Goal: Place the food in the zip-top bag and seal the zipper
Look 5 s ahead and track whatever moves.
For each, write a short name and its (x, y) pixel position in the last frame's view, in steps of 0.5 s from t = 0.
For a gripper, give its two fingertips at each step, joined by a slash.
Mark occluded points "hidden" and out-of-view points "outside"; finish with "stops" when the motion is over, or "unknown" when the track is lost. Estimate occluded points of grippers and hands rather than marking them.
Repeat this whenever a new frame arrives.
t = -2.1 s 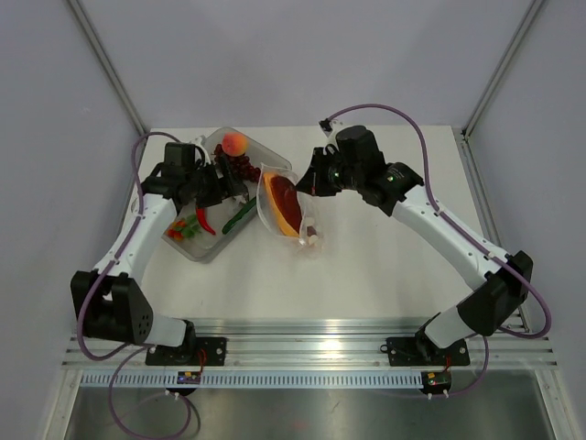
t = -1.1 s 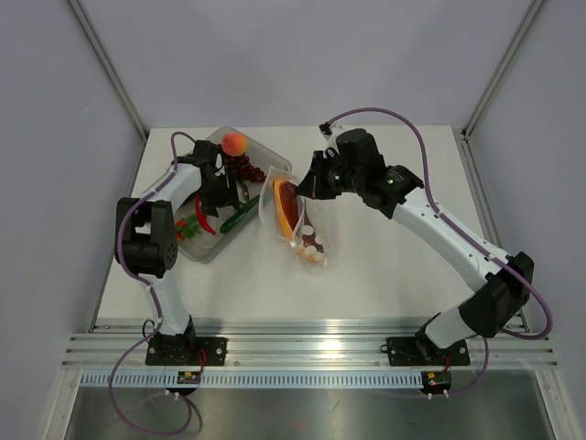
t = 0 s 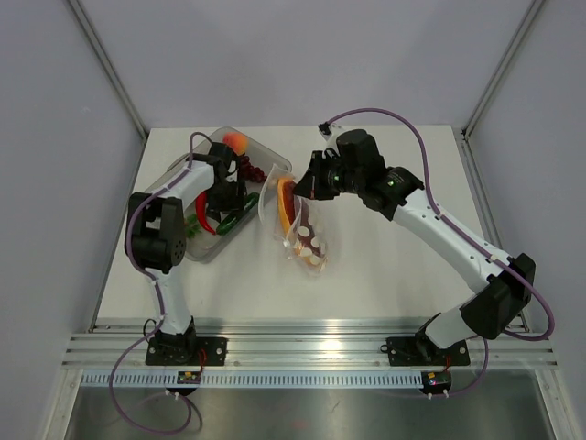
clear polka-dot zip-top bag: (293, 220) (291, 219) (292, 220) (292, 220) (291, 221) (291, 221) (289, 221) (284, 219) stops
orange and dark red food slice: (292, 211) (288, 213) (288, 213) (288, 214) (288, 214) (288, 214) (286, 212) (284, 208) (281, 200) (283, 204) (282, 206)
green cucumber: (238, 214) (233, 211) (232, 211) (232, 212) (233, 214) (229, 200) (236, 178) (257, 180) (265, 191) (281, 236) (283, 240)
robot's left gripper: (221, 221)/(241, 220) (207, 209)/(230, 209) (224, 210)/(244, 212) (221, 208)/(246, 212) (231, 211)/(244, 213) (226, 190)/(240, 192) (234, 149)/(248, 148) (251, 170)/(261, 166) (259, 178)/(269, 174) (243, 181)/(266, 175) (239, 200)/(257, 193)
robot's right gripper: (294, 191)/(294, 191) (294, 193)/(294, 193) (294, 193)/(294, 193) (294, 194)/(294, 194) (293, 195)/(293, 195) (293, 194)/(293, 194) (292, 193)/(292, 193) (287, 191)/(287, 191) (279, 181)/(279, 181) (279, 184)/(279, 184) (279, 186)/(279, 186)

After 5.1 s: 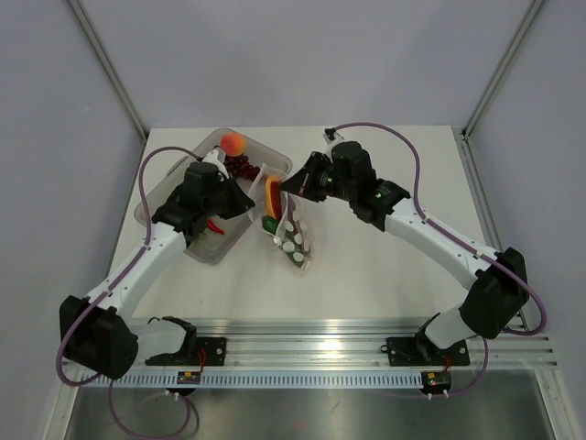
clear polka-dot zip-top bag: (281, 216) (296, 193) (302, 205) (306, 220) (301, 222) (296, 221) stops
orange and dark red food slice: (282, 206) (296, 185) (303, 193) (310, 205) (307, 208) (298, 209) (298, 209) (298, 208) (296, 209) stops
green cucumber: (284, 241) (293, 217) (303, 230) (312, 246) (310, 248) (305, 247) (304, 247) (304, 247) (303, 247) (301, 248) (299, 249)
red chili pepper: (206, 214) (206, 214) (206, 214) (206, 214) (206, 214) (205, 213) (202, 204) (198, 195) (203, 184) (235, 195) (266, 205)
robot's left gripper: (253, 203)/(254, 203) (279, 173)/(280, 173) (278, 202)/(278, 202) (260, 205)/(275, 202) (190, 185)/(215, 177) (189, 206)/(207, 200) (195, 211)/(208, 206) (195, 206)/(201, 203) (193, 168)/(200, 166) (240, 172)/(248, 171) (258, 194)/(265, 193)
robot's right gripper: (282, 186)/(282, 186) (319, 171)/(319, 171) (317, 192)/(317, 192) (314, 191)/(314, 191) (300, 192)/(300, 192) (298, 191)/(298, 191) (297, 191)/(297, 191) (296, 190)/(296, 190) (295, 192)/(295, 192) (290, 193)/(290, 193) (287, 194)/(287, 194)

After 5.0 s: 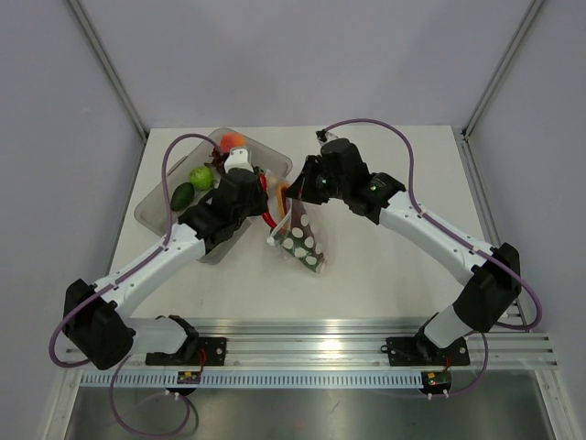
red chili pepper: (266, 205) (281, 239) (294, 248) (296, 250) (298, 251) stops
red berry cluster with green leaves: hidden (189, 230) (189, 230) (189, 230) (189, 230) (189, 229) (189, 228) (201, 223) (208, 229) stops
robot's left gripper: (258, 197)/(266, 196) (239, 192)/(267, 187) (192, 173)/(219, 162) (185, 213)/(209, 212) (172, 222)/(187, 219) (181, 228)/(189, 226) (184, 218)/(191, 216) (198, 200)/(198, 200) (199, 195)/(213, 191) (187, 221)/(209, 210) (192, 230)/(206, 221)

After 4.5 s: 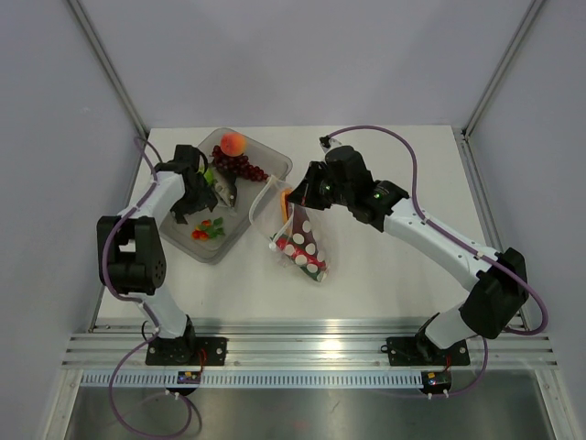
clear polka-dot zip-top bag: (289, 228) (289, 228) (289, 229) (289, 229) (284, 226) (275, 222) (272, 223) (272, 226) (272, 225) (280, 227) (285, 231)
orange and dark red food slice: (296, 217) (296, 217) (295, 218) (294, 218) (288, 216) (279, 213) (276, 212) (276, 214) (274, 213) (285, 215) (292, 219)
green cucumber: (299, 258) (299, 258) (299, 258) (299, 258) (294, 254) (286, 250) (284, 250) (285, 251) (286, 251) (293, 255) (298, 258)
red chili pepper: (300, 254) (300, 254) (301, 254) (301, 255) (296, 252) (288, 248) (286, 249) (287, 251) (287, 253) (295, 255) (301, 258)
red berry cluster with green leaves: (208, 229) (208, 230) (207, 230) (205, 225) (199, 201) (211, 190) (239, 202) (270, 230) (274, 231) (283, 234) (289, 238)
robot's left gripper: (187, 222)/(209, 210) (193, 230)/(206, 221) (197, 231)/(206, 225) (194, 221)/(200, 217) (185, 191)/(192, 187) (201, 173)/(209, 169) (241, 184)/(248, 181) (250, 197)/(272, 192) (228, 181)/(243, 177) (182, 183)/(209, 172) (174, 187)/(201, 186)
robot's right gripper: (289, 199)/(289, 199) (289, 199)/(289, 199) (288, 200)/(288, 200) (288, 200)/(288, 200) (286, 199)/(286, 199) (273, 194)/(273, 194) (270, 193)/(270, 193) (273, 195)/(273, 195) (277, 197)/(277, 197) (291, 201)/(291, 201) (293, 204)/(293, 204)

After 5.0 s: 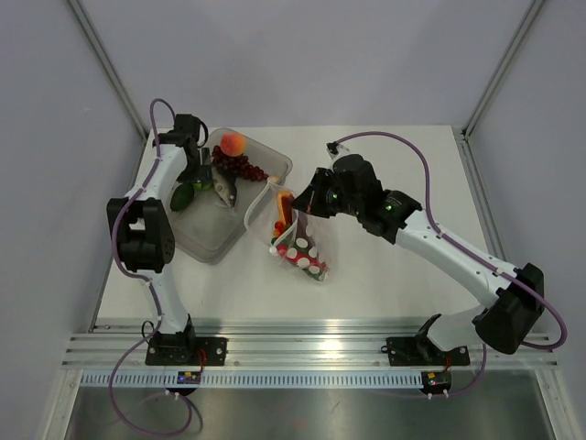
clear polka-dot zip-top bag: (286, 231) (293, 238) (292, 239) (294, 240) (294, 241) (292, 240) (282, 232) (267, 223) stops
orange and dark red food slice: (292, 219) (298, 226) (298, 227) (300, 229) (300, 231) (298, 230) (287, 222) (271, 212) stops
green cucumber: (299, 258) (306, 268) (306, 268) (307, 269) (308, 269) (306, 268) (295, 259) (280, 248) stops
red chili pepper: (301, 258) (307, 266) (307, 265) (308, 266) (309, 267) (308, 266) (297, 258) (282, 247) stops
red berry cluster with green leaves: (289, 238) (297, 245) (296, 246) (297, 247) (298, 247) (296, 247) (286, 240) (271, 231) (272, 232) stops
dark green avocado: (182, 196) (182, 196) (185, 197) (188, 197) (190, 197) (187, 188) (199, 183) (229, 197) (242, 209) (250, 215) (253, 214)
robot's left gripper: (174, 187)/(201, 186) (171, 190)/(201, 192) (170, 200)/(197, 204) (178, 200)/(202, 203) (179, 199)/(201, 201) (177, 198)/(196, 198) (185, 178)/(204, 175) (224, 193)/(242, 192) (245, 204)/(267, 202) (225, 196)/(248, 194) (226, 220)/(238, 216)
robot's right gripper: (293, 204)/(293, 204) (289, 208)/(289, 208) (288, 206)/(288, 206) (287, 208)/(287, 208) (285, 208)/(285, 208) (285, 209)/(285, 209) (272, 195)/(272, 195) (261, 191)/(261, 191) (261, 191)/(261, 191) (262, 192)/(262, 192) (265, 193)/(265, 193)

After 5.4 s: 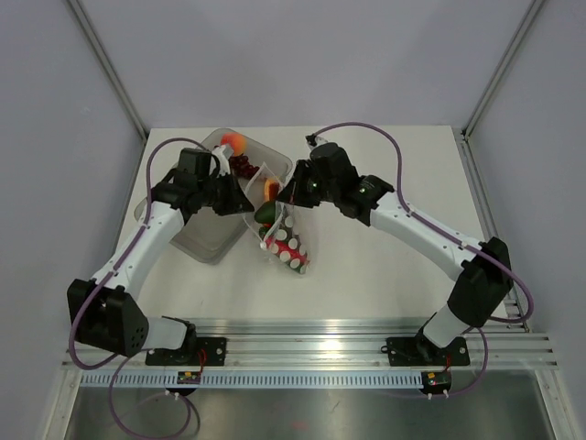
clear polka-dot zip-top bag: (277, 218) (284, 210) (297, 207) (305, 215) (299, 210) (301, 212) (304, 216) (301, 216) stops
orange and dark red food slice: (278, 206) (287, 196) (303, 193) (305, 202) (308, 196) (312, 198) (315, 203) (312, 203) stops
green cucumber: (285, 251) (286, 244) (294, 237) (297, 241) (296, 240) (304, 243) (313, 248) stops
red chili pepper: (287, 251) (289, 246) (297, 243) (303, 249) (299, 245) (306, 249) (314, 254) stops
red berry cluster with green leaves: (277, 235) (284, 226) (299, 227) (305, 238) (299, 231) (303, 233) (312, 239) stops
dark green avocado: (267, 213) (293, 214) (311, 219) (317, 228) (313, 225) (319, 230) (326, 236) stops
robot's left gripper: (253, 208)/(254, 208) (266, 199)/(266, 199) (274, 194)/(274, 194) (281, 212)/(281, 212) (275, 191)/(276, 191) (233, 182)/(261, 178) (214, 176)/(237, 168) (189, 185)/(213, 170) (187, 190)/(208, 172) (193, 191)/(209, 178) (184, 184)/(202, 170)
robot's right gripper: (279, 198)/(279, 198) (316, 194)/(316, 194) (329, 199)/(329, 199) (337, 218)/(337, 218) (324, 200)/(324, 200) (320, 197)/(320, 197) (322, 196)/(322, 196) (322, 197)/(322, 197) (320, 199)/(320, 199) stops

